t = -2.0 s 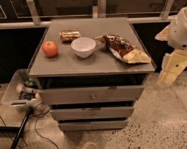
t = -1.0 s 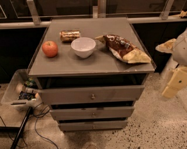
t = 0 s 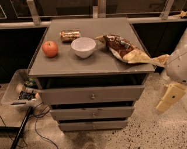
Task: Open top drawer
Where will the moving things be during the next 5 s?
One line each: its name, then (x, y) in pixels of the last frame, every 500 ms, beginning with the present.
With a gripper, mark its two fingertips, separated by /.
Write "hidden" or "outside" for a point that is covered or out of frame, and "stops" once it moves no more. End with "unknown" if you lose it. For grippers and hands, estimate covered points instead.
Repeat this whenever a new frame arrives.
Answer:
robot gripper: (149, 61)/(157, 112) (135, 73)/(143, 124) (125, 83)/(131, 132) (118, 83)/(117, 129) (117, 80)/(114, 123) (117, 78)/(113, 119) (114, 79)/(110, 117) (116, 80)/(111, 116) (118, 79)/(112, 113) (117, 80)/(112, 112) (115, 81)/(114, 113)

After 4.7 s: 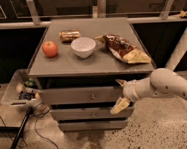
gray top drawer: (91, 89) (91, 89) (91, 89) (91, 89) (91, 91) (91, 92) (91, 93) stops
robot gripper: (116, 80)/(112, 112) (115, 82)/(114, 114) (114, 83)/(114, 112) (114, 84)/(112, 108) (113, 86)/(111, 99) (112, 88)/(112, 96) (111, 90)/(112, 95) (111, 93)/(112, 97) (114, 100)/(114, 102) (116, 107)/(116, 109) (116, 103)/(117, 105)

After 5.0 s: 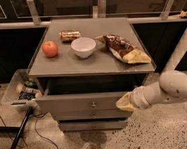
gray top drawer: (91, 94) (91, 94) (91, 94) (91, 94) (91, 94) (91, 94) (91, 94) (91, 95) (91, 96) (91, 98) (91, 98)
robot gripper: (116, 103)/(117, 105) (124, 82)/(124, 110) (125, 78)/(125, 115) (122, 83)/(121, 120) (118, 87)/(118, 123) (117, 88)/(117, 124) (117, 89)/(115, 119) (116, 90)/(113, 111) (115, 93)/(113, 108) (114, 96)/(113, 107) (113, 97)/(113, 106)

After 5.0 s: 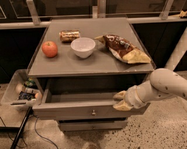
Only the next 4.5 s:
gray top drawer: (91, 98) (91, 98) (92, 99) (92, 100) (92, 101) (92, 102) (92, 102) (92, 103) (92, 104) (92, 105)
robot gripper: (113, 97)/(113, 106) (113, 97)/(113, 106) (113, 98)/(113, 108) (112, 100)/(112, 110) (113, 102)/(113, 111) (114, 103)/(114, 113) (114, 104)/(115, 114) (115, 106)/(115, 115) (115, 107)/(116, 120) (118, 102)/(120, 129)

